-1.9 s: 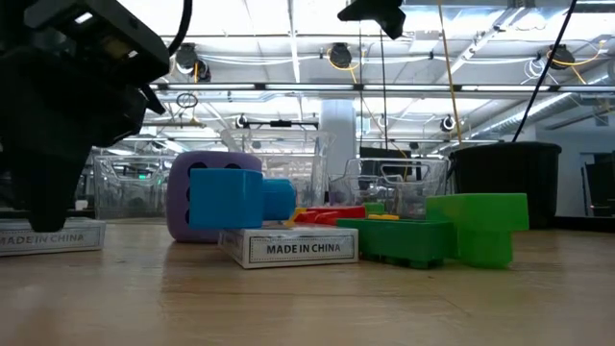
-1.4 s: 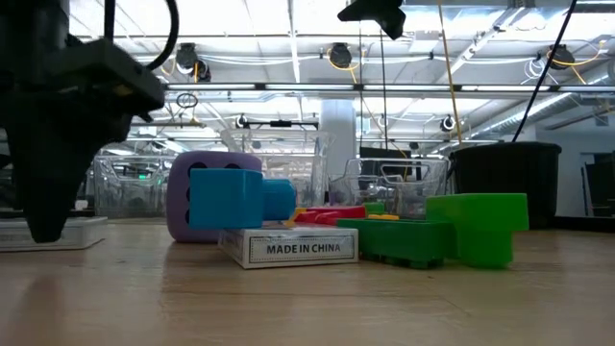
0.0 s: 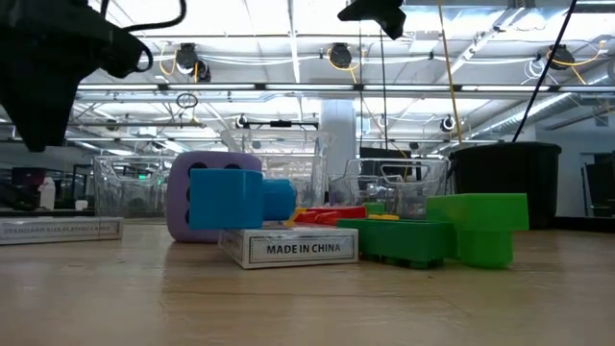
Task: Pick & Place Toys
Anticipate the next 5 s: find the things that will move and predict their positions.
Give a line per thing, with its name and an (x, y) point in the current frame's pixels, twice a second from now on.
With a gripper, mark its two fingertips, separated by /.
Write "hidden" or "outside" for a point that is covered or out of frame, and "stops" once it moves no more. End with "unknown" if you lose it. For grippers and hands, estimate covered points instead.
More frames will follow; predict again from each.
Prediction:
white playing card box: (51, 230) (51, 230) (51, 230) (51, 230) (52, 230) (55, 230) (61, 231) (67, 218) (101, 155) (135, 92) (155, 77)
robot's left gripper: (30, 151)/(47, 147) (58, 162)/(73, 160) (34, 184)/(48, 184) (57, 190)/(72, 185) (63, 195)/(76, 194) (62, 219)/(72, 222) (47, 231)/(55, 237) (43, 231)/(52, 235) (39, 193)/(63, 187) (126, 111)/(164, 84) (181, 64)/(205, 36)
robot's right gripper: outside/(341, 17) outside/(341, 16) outside/(341, 17) outside/(341, 21) outside/(341, 21) outside/(341, 21) outside/(341, 21) outside/(341, 21) outside/(341, 21) (343, 7)/(345, 27) (358, 26)/(359, 43)

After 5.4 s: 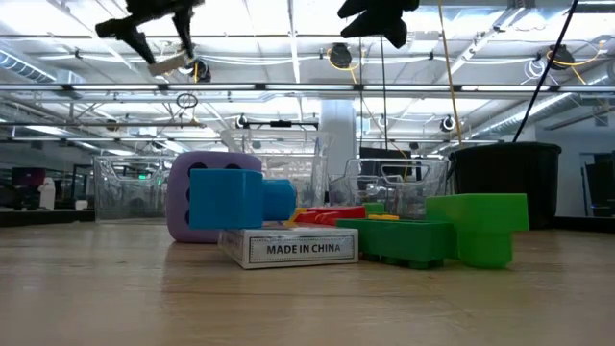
white playing card box: (170, 64) (181, 120) (182, 144) (183, 168) (185, 185) (187, 195) (188, 205) stops
robot's left gripper: (163, 72)/(192, 61) (171, 123)/(201, 121) (171, 150)/(201, 152) (168, 176)/(199, 177) (169, 190)/(201, 190) (171, 191)/(202, 189) (172, 191)/(202, 189) (169, 191)/(206, 189) (173, 190)/(210, 185) (191, 130)/(217, 119) (243, 35)/(259, 9)
robot's right gripper: (340, 18)/(344, 35) (345, 29)/(350, 46) (350, 34)/(356, 51) (350, 34)/(355, 51) (349, 38)/(356, 54) (349, 38)/(356, 54) (349, 38)/(356, 54) (349, 38)/(356, 54) (349, 38)/(356, 54) (349, 38)/(356, 54) (355, 18)/(358, 40)

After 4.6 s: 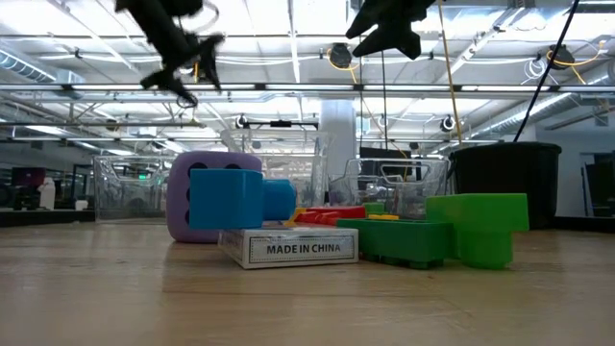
robot's left gripper: (200, 109)/(223, 95) (253, 27)/outside outside outside outside outside (250, 15)/outside (237, 99)/(227, 62) (235, 135)/(225, 112) (223, 160)/(210, 141) (228, 178)/(211, 162)
robot's right gripper: (349, 38)/(356, 54) (359, 22)/(361, 45) (404, 1)/(394, 42) outside outside outside outside outside outside outside outside

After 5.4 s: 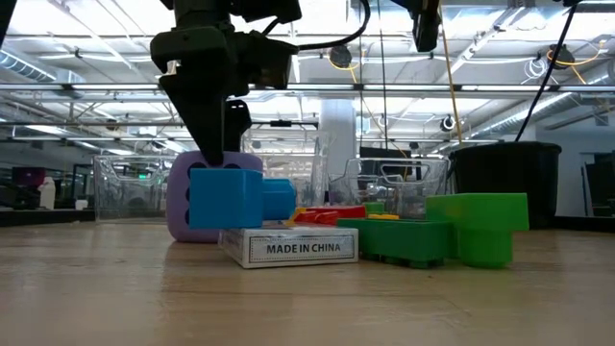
large purple die: (214, 197) (214, 197) (220, 197) (216, 175) (210, 57) (242, 31) (274, 93) (282, 138) (288, 160) (292, 167) (294, 170)
robot's left gripper: (231, 182)/(216, 169) (235, 181)/(220, 171) (238, 180)/(226, 173) (225, 159)/(217, 148) (208, 58)/(211, 28) (233, 29)/(244, 7) (269, 86)/(279, 74) (280, 134)/(291, 126) (286, 157)/(297, 149) (290, 160)/(303, 152) (291, 159)/(302, 151)
robot's right gripper: outside outside outside outside outside outside/(342, 8) outside/(357, 6) (389, 3)/(393, 24) (391, 13)/(395, 33) stops

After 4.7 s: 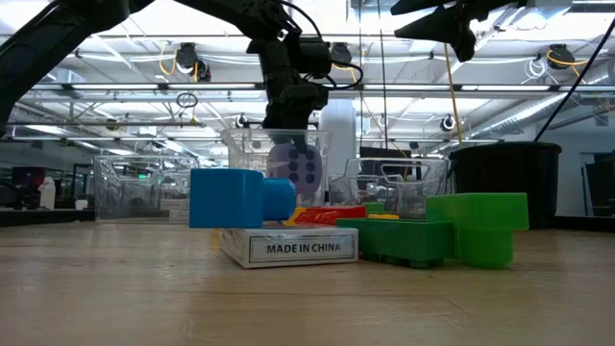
large purple die: (294, 170) (294, 170) (294, 170) (289, 192) (285, 201) stops
robot's left gripper: (290, 160)/(303, 151) (290, 160)/(303, 150) (289, 160)/(303, 151) (287, 160)/(297, 151) (289, 121)/(301, 108) (311, 21)/outside (346, 12)/outside (267, 21)/outside (194, 68)/(198, 23) (181, 75)/(187, 6) (154, 152)/(180, 82)
robot's right gripper: (392, 15)/(395, 34) (392, 15)/(395, 34) (393, 18)/(396, 37) (393, 21)/(397, 40) (392, 26)/(396, 44) (388, 28)/(394, 47) (368, 1)/(373, 28) (336, 8)/(341, 39) outside/(329, 3) outside/(332, 7) (340, 17)/(345, 46)

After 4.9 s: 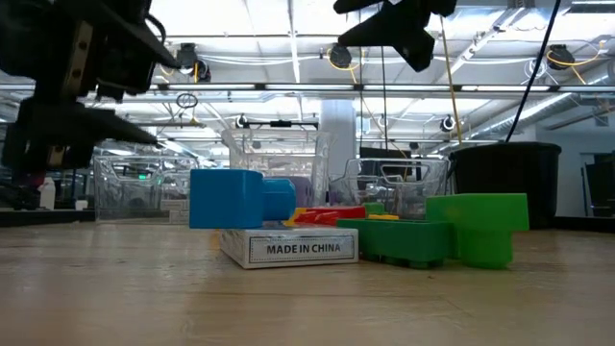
blue toy block: (239, 199) (239, 199) (228, 203) (218, 191) (211, 167) (290, 2) hidden hidden hidden hidden hidden
white playing card box: (288, 246) (288, 246) (288, 246) (297, 245) (311, 242) stops
dark green toy block: (397, 241) (397, 241) (397, 241) (406, 241) (421, 240) stops
robot's left gripper: (152, 134)/(174, 61) (177, 181)/(206, 115) (217, 191)/(249, 120) (229, 200)/(247, 164) (259, 140)/(260, 137) outside outside outside outside outside outside
robot's right gripper: (338, 12)/(343, 42) (341, 20)/(346, 49) (335, 30)/(341, 56) (336, 29)/(341, 56) (336, 30)/(341, 56) outside outside outside outside outside outside

